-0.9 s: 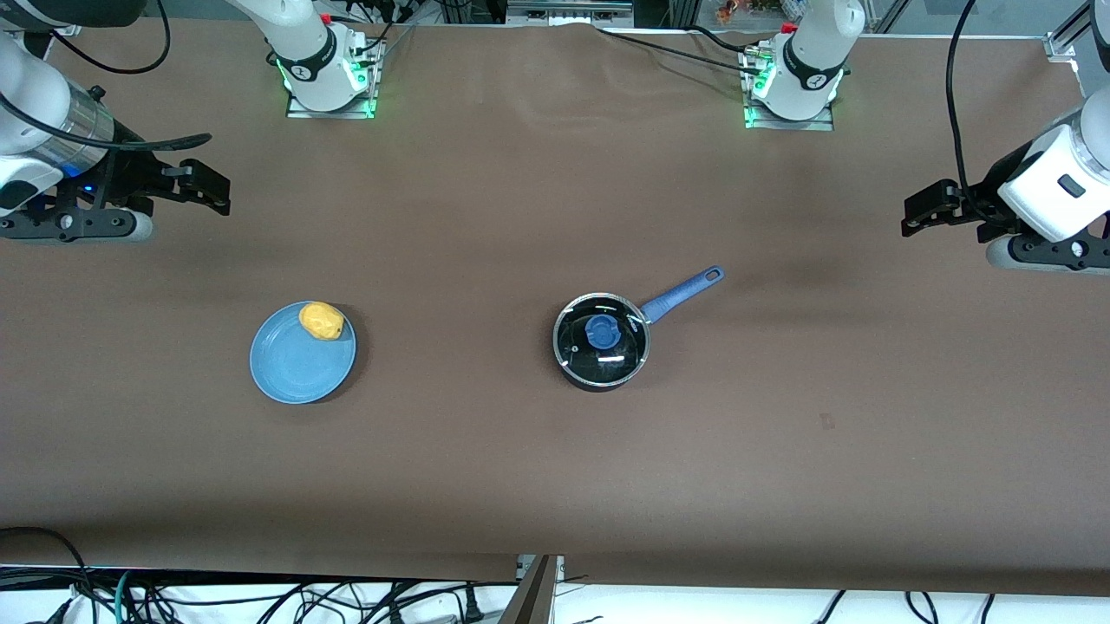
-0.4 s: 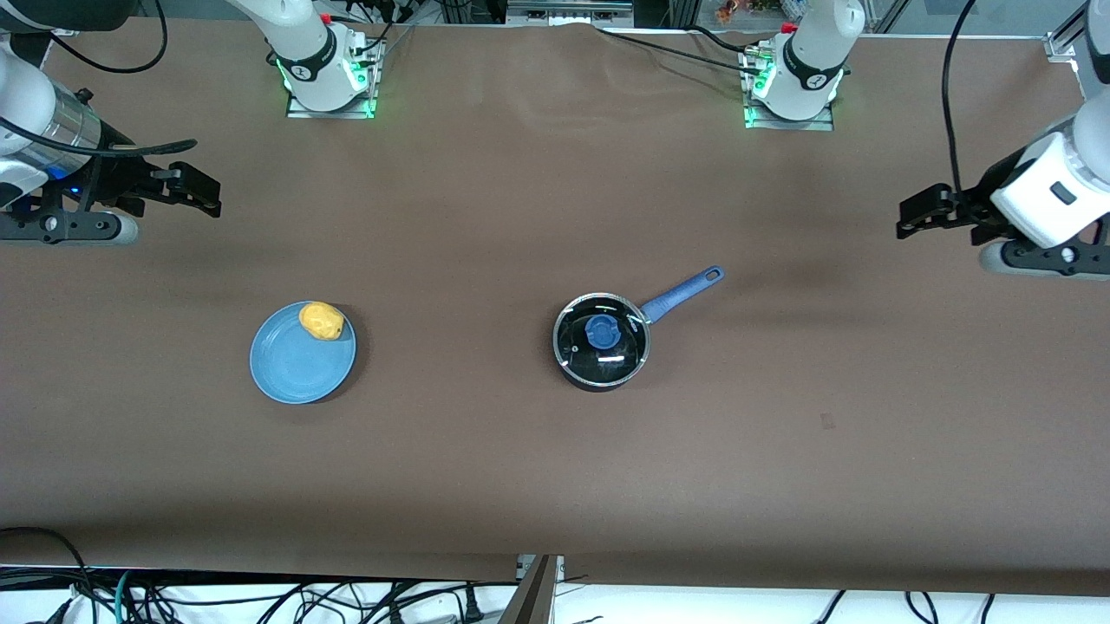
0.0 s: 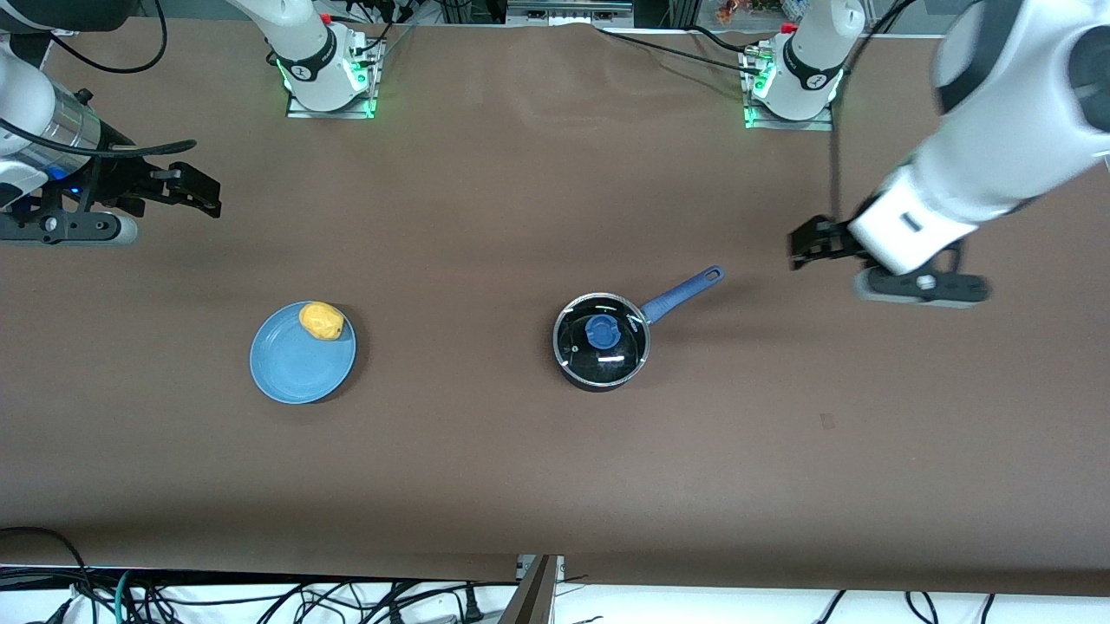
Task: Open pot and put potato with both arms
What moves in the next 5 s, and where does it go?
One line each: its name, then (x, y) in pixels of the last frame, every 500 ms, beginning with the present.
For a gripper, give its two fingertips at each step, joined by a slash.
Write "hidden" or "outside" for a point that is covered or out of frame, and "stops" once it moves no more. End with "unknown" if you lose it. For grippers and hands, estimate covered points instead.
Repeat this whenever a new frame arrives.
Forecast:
glass lid with blue knob: (600, 340) (600, 340) (600, 340) (600, 340) (600, 340) (601, 344) (625, 355) (743, 374) (843, 371) (867, 346) (883, 329)
robot's left gripper: (794, 263)/(859, 269) (630, 300)/(686, 297) (572, 320)/(622, 314) (575, 323)/(624, 319) (581, 324)/(619, 323) (583, 328)/(615, 327) (601, 336)/(634, 333) (720, 361)/(755, 367) (852, 353)/(884, 367) (896, 324)/(925, 338) (878, 309)/(910, 325)
robot's right gripper: (146, 210)/(215, 211) (146, 211)/(215, 212) (146, 211)/(215, 212) (151, 215)/(219, 215) (155, 217)/(223, 218) (192, 240)/(256, 238) (253, 278)/(306, 265) (275, 302)/(317, 277) (290, 317)/(330, 293) (296, 322)/(332, 301) (307, 321)/(332, 308)

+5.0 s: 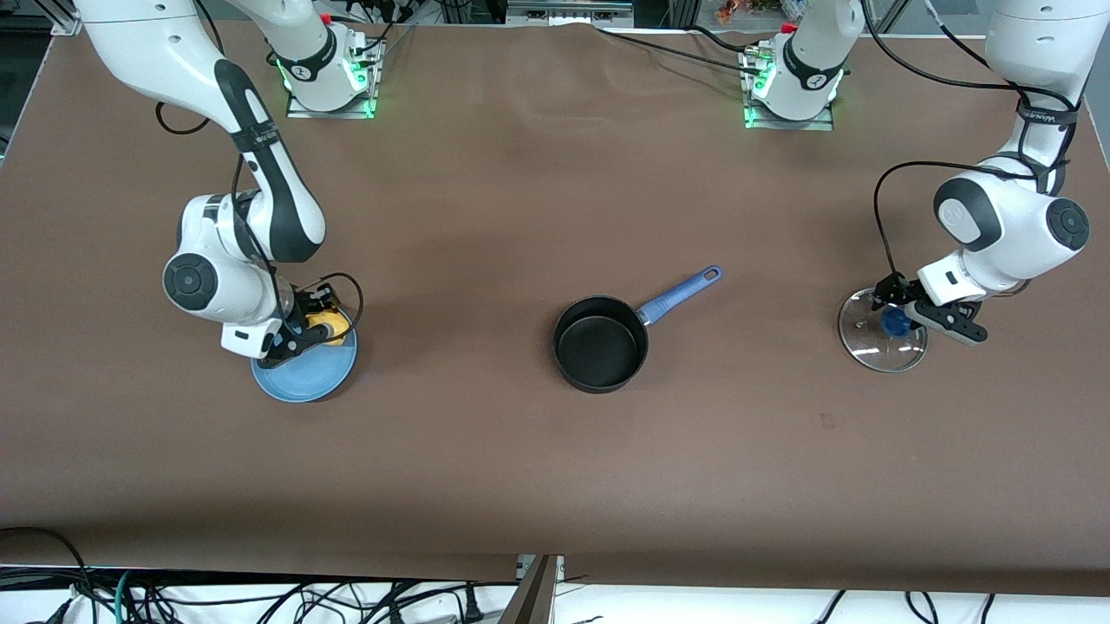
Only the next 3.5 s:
yellow potato: (326, 324) (343, 328) (461, 321) (559, 344) (610, 359) stops
robot's left gripper: (877, 308)/(910, 325) (876, 309)/(920, 329) (870, 283)/(927, 294) (885, 227)/(950, 232) (872, 224)/(938, 228) (873, 229)/(939, 233) stops
robot's right gripper: (307, 322)/(332, 309) (320, 317)/(346, 310) (447, 305)/(472, 311) (582, 312)/(605, 325) (593, 308)/(629, 330) (483, 323)/(529, 341) (278, 266)/(335, 278) (127, 184)/(187, 186)

